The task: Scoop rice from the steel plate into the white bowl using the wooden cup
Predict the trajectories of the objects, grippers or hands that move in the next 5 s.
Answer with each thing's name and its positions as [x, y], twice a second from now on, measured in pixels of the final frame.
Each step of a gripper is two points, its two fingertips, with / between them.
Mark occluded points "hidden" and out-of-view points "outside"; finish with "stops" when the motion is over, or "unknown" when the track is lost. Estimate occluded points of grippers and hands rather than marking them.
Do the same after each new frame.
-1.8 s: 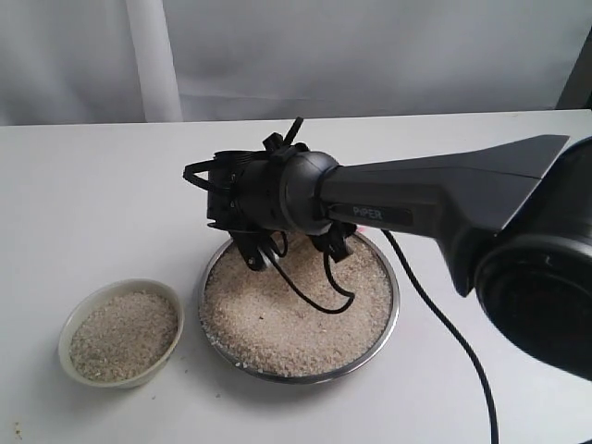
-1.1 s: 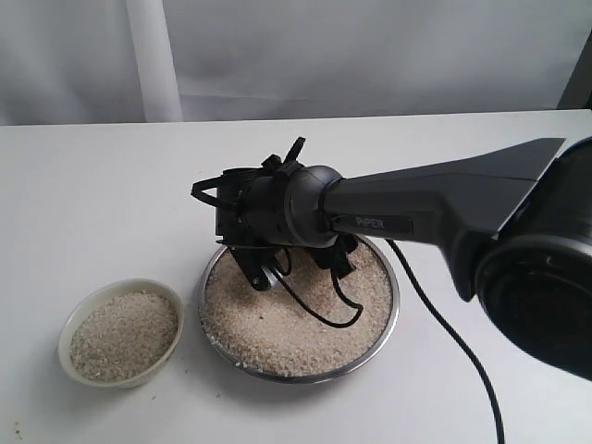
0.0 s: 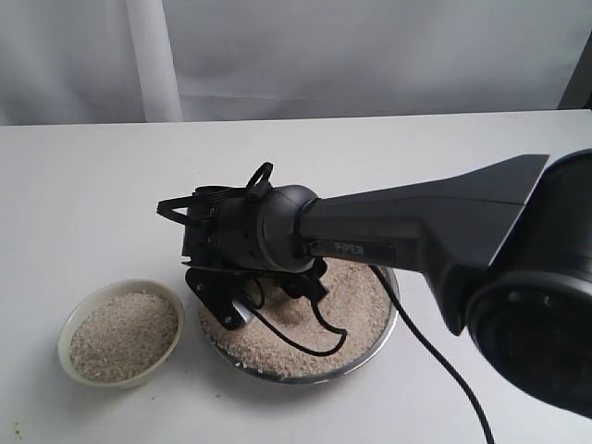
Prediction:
wooden cup: hidden hidden [278, 281] [275, 276] [271, 274] [258, 267] [246, 259] [217, 254] [182, 261] [153, 276] hidden
robot's right gripper: [309, 270]/[270, 230] [296, 287]/[258, 243] [290, 299]/[255, 253] [279, 315]/[255, 262] [262, 323]/[251, 267] [248, 310]/[243, 254] [248, 293]/[243, 238] [243, 301]/[226, 241] [189, 264]/[155, 200] [190, 281]/[146, 229] [176, 265]/[123, 219]

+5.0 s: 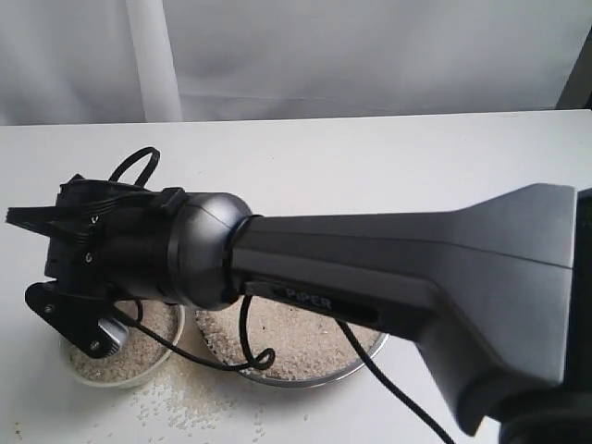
wooden cup: hidden [146, 226] [139, 227] [129, 230] [124, 227] [120, 223] [117, 222] [140, 233] [233, 181] hidden hidden
robot's right gripper: [176, 265]/[123, 219] [169, 247]/[108, 207] [157, 242]/[90, 207] [159, 243]/[90, 216] [153, 239]/[80, 215] [158, 232]/[84, 210] [149, 230]/[71, 210] [160, 260]/[99, 215] [240, 197]/[212, 127] [360, 206]/[323, 155] [359, 239]/[317, 200]

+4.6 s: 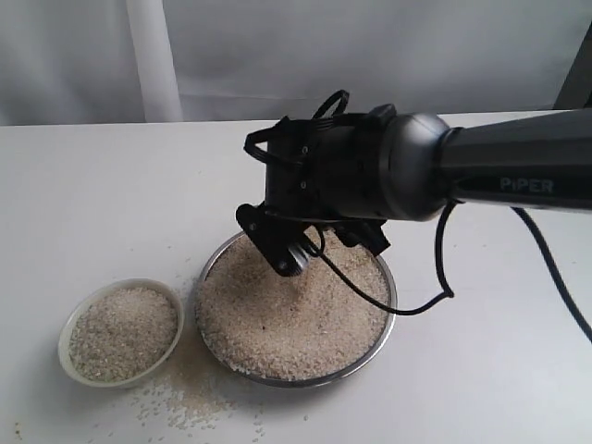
wooden cup: hidden hidden hidden hidden hidden [290, 301] [291, 293] [284, 276] [273, 255] [261, 248] [228, 252]
robot's right gripper: [358, 211]/[318, 164] [357, 240]/[316, 201] [352, 246]/[310, 208] [336, 271]/[291, 236] [331, 286]/[285, 250] [320, 305]/[277, 263] [296, 324]/[262, 272] [297, 326]/[275, 268] [288, 315]/[284, 257] [271, 286]/[273, 227] [246, 279]/[227, 217]

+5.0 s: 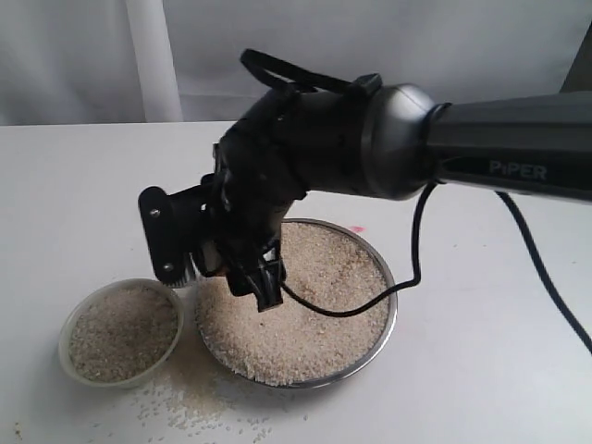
wooden cup: [228, 252] hidden [164, 243] [155, 239] [138, 231] [133, 228] [126, 222] [117, 216] hidden [250, 162] [344, 135]
robot's right gripper: [246, 279]/[227, 217] [193, 267]/[150, 210] [183, 269]/[131, 222] [177, 259]/[119, 217] [161, 249]/[95, 213] [157, 249]/[87, 221] [144, 239]/[68, 216] [146, 219]/[67, 199] [94, 234]/[57, 161] [140, 181]/[175, 101] [312, 165]/[362, 112]

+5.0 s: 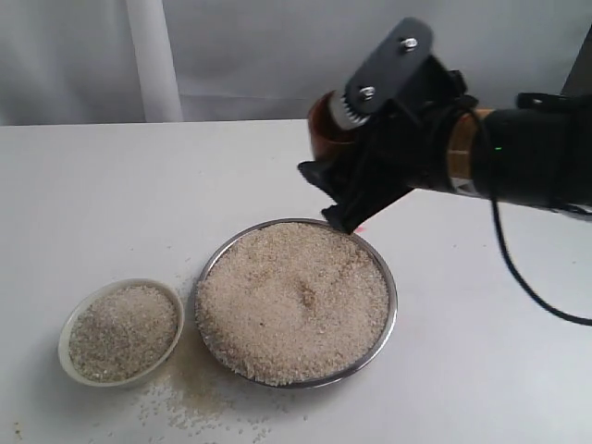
wooden cup: [344, 135] [483, 157] [478, 234] [477, 248] [479, 250] stops
robot's right gripper: [312, 165]/[362, 112] [433, 172]/[491, 153] [436, 240]/[490, 226] [436, 251]/[489, 240] [437, 257]/[490, 244] [426, 246]/[498, 227] [426, 182]/[508, 154] [581, 89]/[585, 88] outside outside outside

